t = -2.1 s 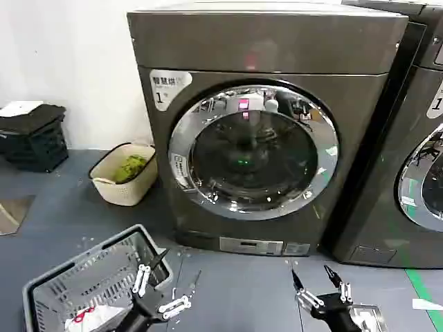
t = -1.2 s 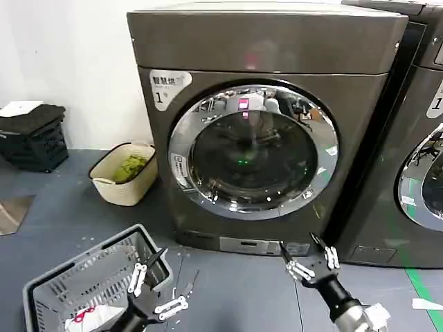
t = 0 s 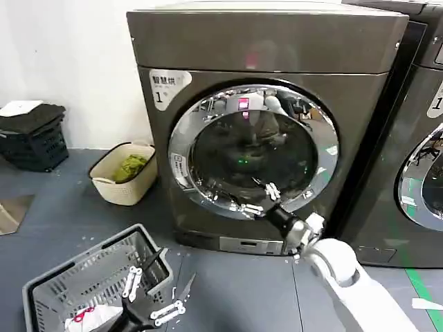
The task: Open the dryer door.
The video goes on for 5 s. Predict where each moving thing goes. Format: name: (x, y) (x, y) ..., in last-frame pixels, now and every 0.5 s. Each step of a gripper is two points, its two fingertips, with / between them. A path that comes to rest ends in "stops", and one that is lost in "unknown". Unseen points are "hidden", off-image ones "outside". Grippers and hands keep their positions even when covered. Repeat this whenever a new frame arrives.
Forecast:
round chrome-rimmed glass dryer door: (253, 152) (253, 152) (253, 152) (253, 152) (253, 153) (253, 155) (255, 166) (258, 180) (261, 193) (269, 201) (277, 210)
left gripper: (163, 248)/(196, 273) (162, 248)/(195, 273) (161, 248)/(193, 272) (159, 248)/(192, 272) (157, 247)/(190, 271) (152, 245)/(185, 269) (137, 234)/(169, 257) (118, 221)/(150, 244) (99, 209)/(132, 230) (142, 202)/(167, 227) (184, 194)/(203, 224)
right gripper: (226, 196)/(252, 178) (209, 184)/(233, 167) (193, 180)/(216, 162) (180, 176)/(203, 160) (173, 179)/(194, 161) (167, 188)/(187, 167) (176, 213)/(191, 184) (189, 242)/(199, 205) (202, 271)/(206, 225) (255, 282)/(259, 237) (307, 293)/(311, 249)

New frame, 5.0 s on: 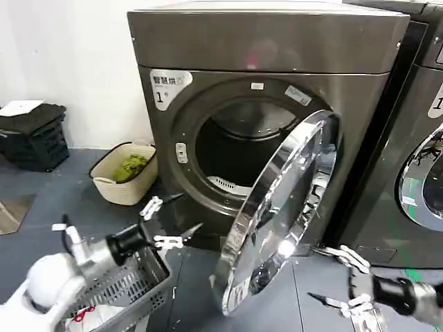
round chrome-rimmed glass dryer door: (277, 210) (279, 212) (309, 225) (350, 232) (390, 231) (406, 226) (412, 220) (413, 216) stops
left gripper: (184, 194)/(203, 224) (232, 203)/(244, 252) (266, 209)/(278, 252) (305, 215)/(316, 257) (343, 225)/(349, 266) (370, 227)/(379, 265) (387, 223)/(396, 261) (393, 224)/(403, 264) (383, 237)/(391, 283) (361, 246)/(367, 296) (292, 243)/(292, 284)
right gripper: (307, 293)/(311, 249) (397, 287)/(433, 265) outside outside outside outside outside outside outside outside outside

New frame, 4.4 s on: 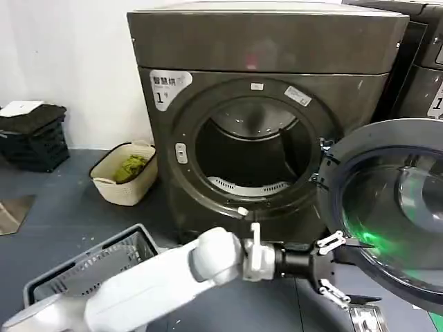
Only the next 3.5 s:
left gripper: (375, 247)/(382, 299) (306, 243)/(307, 286) (237, 240)/(233, 274) (174, 260)/(159, 282) (125, 265)/(100, 275) (101, 261)/(76, 266) (99, 261)/(75, 265) (101, 264)/(76, 267)

